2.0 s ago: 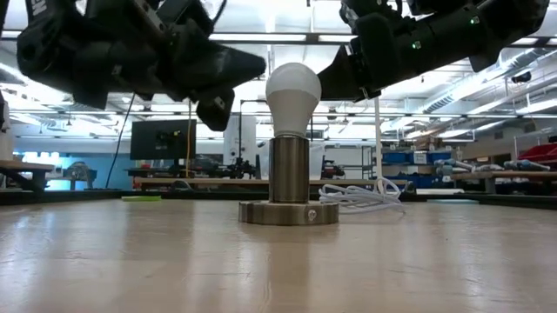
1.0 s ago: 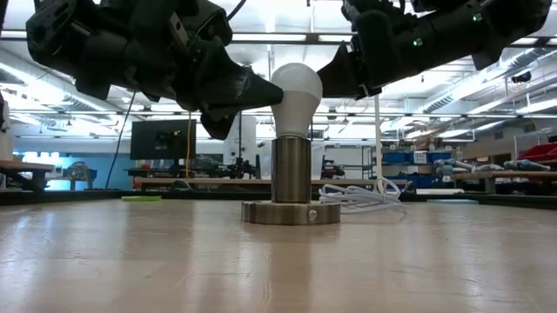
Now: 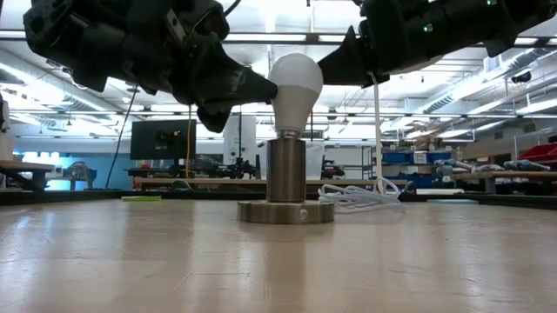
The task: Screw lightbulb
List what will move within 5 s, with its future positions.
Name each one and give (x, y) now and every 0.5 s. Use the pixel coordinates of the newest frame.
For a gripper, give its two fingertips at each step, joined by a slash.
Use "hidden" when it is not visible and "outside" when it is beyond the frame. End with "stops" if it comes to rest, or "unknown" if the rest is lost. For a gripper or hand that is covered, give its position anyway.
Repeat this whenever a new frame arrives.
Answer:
white light bulb: (293, 96) (371, 136) (448, 175) (483, 191) (490, 191) (497, 192) (504, 192) (505, 193) (503, 192) (502, 191) (476, 161)
robot's left gripper: (276, 92)/(276, 92) (274, 102)/(274, 102) (274, 104)/(274, 103) (273, 104)/(273, 104) (275, 101)/(275, 101) (273, 104)/(273, 103) (271, 122)/(271, 122) (266, 120)/(266, 120) (267, 118)/(267, 118) (267, 114)/(267, 114) (274, 90)/(273, 87)
robot's right gripper: (301, 78)/(301, 78) (301, 79)/(301, 79) (301, 80)/(301, 80) (301, 80)/(301, 80) (302, 84)/(302, 84) (302, 75)/(302, 76) (385, 90)/(382, 99) (450, 114)/(436, 136) (471, 189)/(451, 189) (484, 217)/(460, 210) (437, 164)/(424, 168)

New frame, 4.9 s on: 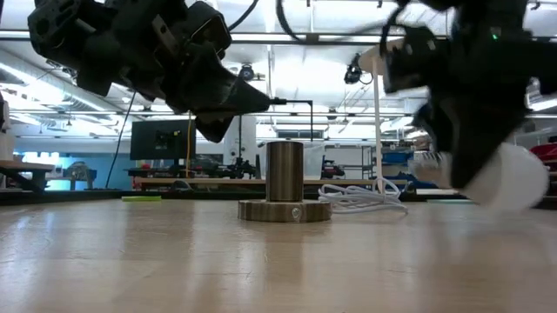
white light bulb: (489, 176) (421, 104) (393, 76) (394, 75) (396, 74) (397, 73) (399, 72) (399, 71) (401, 73) (391, 54) hidden
robot's left gripper: (269, 102)/(268, 102) (309, 51)/(304, 31) (324, 48)/(323, 21) (344, 57)/(344, 28) (348, 53)/(349, 26) (348, 53)/(348, 25) (353, 47)/(357, 13) (354, 51)/(358, 17) (353, 49)/(355, 35) (349, 36)/(351, 23) (314, 2)/outside
robot's right gripper: (453, 185)/(439, 185) (370, 78)/(362, 96) (356, 66)/(348, 85) (355, 60)/(346, 82) (353, 59)/(344, 81) (355, 59)/(346, 81) (360, 55)/(350, 81) (359, 55)/(350, 81) (361, 55)/(351, 81) (356, 20)/(345, 51) outside

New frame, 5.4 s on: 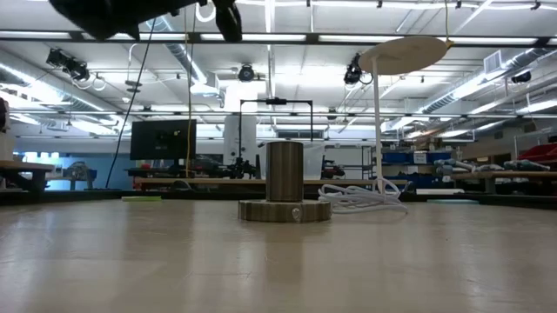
white light bulb: hidden hidden hidden hidden hidden hidden hidden hidden (315, 15) (345, 24) (370, 32)
brushed metal lamp socket base: (285, 187) (285, 187) (285, 187) (285, 187) (285, 187) (285, 187) (285, 187) (285, 187) (285, 187) (308, 187) (338, 188)
robot's left gripper: outside outside outside outside outside outside outside (239, 28)/outside (235, 103)/(226, 80) (258, 168)/(256, 160) (321, 172)/(325, 167)
robot's right gripper: outside outside outside outside outside outside outside outside outside/(321, 32) (336, 10)/(335, 44) (376, 14)/(368, 51)

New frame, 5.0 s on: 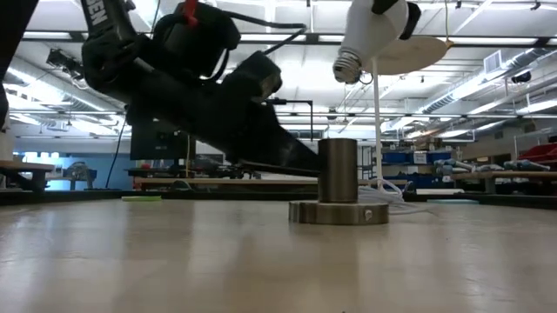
white light bulb: (370, 32) (390, 60) (387, 57) (375, 92) (375, 96) (375, 98) (376, 99) (374, 90) (379, 88) (382, 95) (380, 101)
brushed metal lamp socket base: (338, 188) (364, 189) (360, 189) (366, 189) (373, 189) (373, 189) (372, 189) (370, 189) (372, 189) (376, 188) (377, 188)
robot's left gripper: (321, 172)/(325, 167) (338, 159)/(339, 156) (332, 171)/(332, 171) (321, 184)/(321, 184) (334, 162)/(334, 162) (333, 163)/(333, 163) (333, 163)/(333, 163) stops
robot's right gripper: (376, 14)/(368, 51) (399, 46)/(386, 80) (397, 40)/(382, 74) (390, 88)/(375, 110) (387, 86)/(373, 109) (387, 85)/(370, 109) (381, 84)/(365, 108) (378, 68)/(359, 93) (389, 70)/(364, 94) (389, 75)/(364, 97) (393, 87)/(365, 106)

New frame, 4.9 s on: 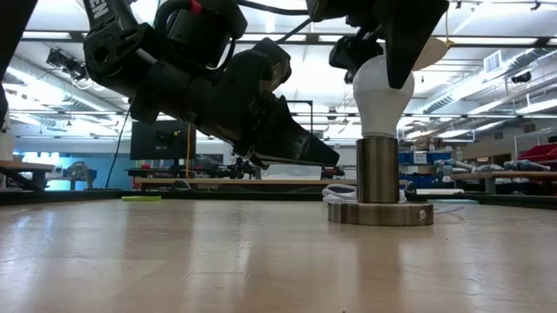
brushed metal lamp socket base: (379, 188) (367, 188) stops
robot's left gripper: (337, 160)/(337, 160) (337, 161)/(337, 161) (337, 161)/(337, 161) (337, 160)/(337, 160) (337, 160)/(337, 160) (336, 161)/(336, 161) (334, 166)/(334, 166) (333, 169)/(333, 169) stops
robot's right gripper: (394, 87)/(367, 107) (379, 87)/(360, 107) (367, 86)/(366, 108) (365, 98)/(382, 121) (346, 85)/(360, 113) (354, 45)/(341, 68) (412, 66)/(363, 65) (412, 75)/(362, 71) (410, 74)/(361, 71) (405, 73)/(358, 72) (403, 73)/(364, 72)

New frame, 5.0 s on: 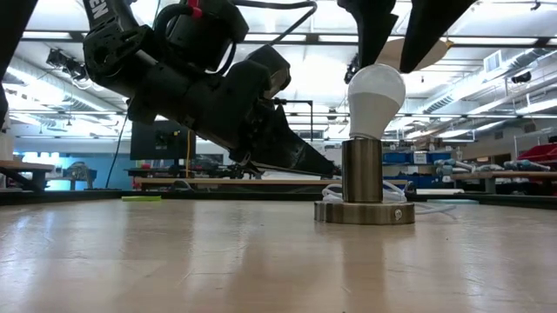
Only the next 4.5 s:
robot's right gripper: (403, 73)/(364, 72) (402, 76)/(357, 80) (413, 109)/(364, 107) (406, 97)/(360, 98) (400, 94)/(358, 96) (390, 96)/(361, 100) (384, 96)/(361, 102) (380, 91)/(366, 103) (383, 90)/(365, 106) (386, 44)/(366, 65)

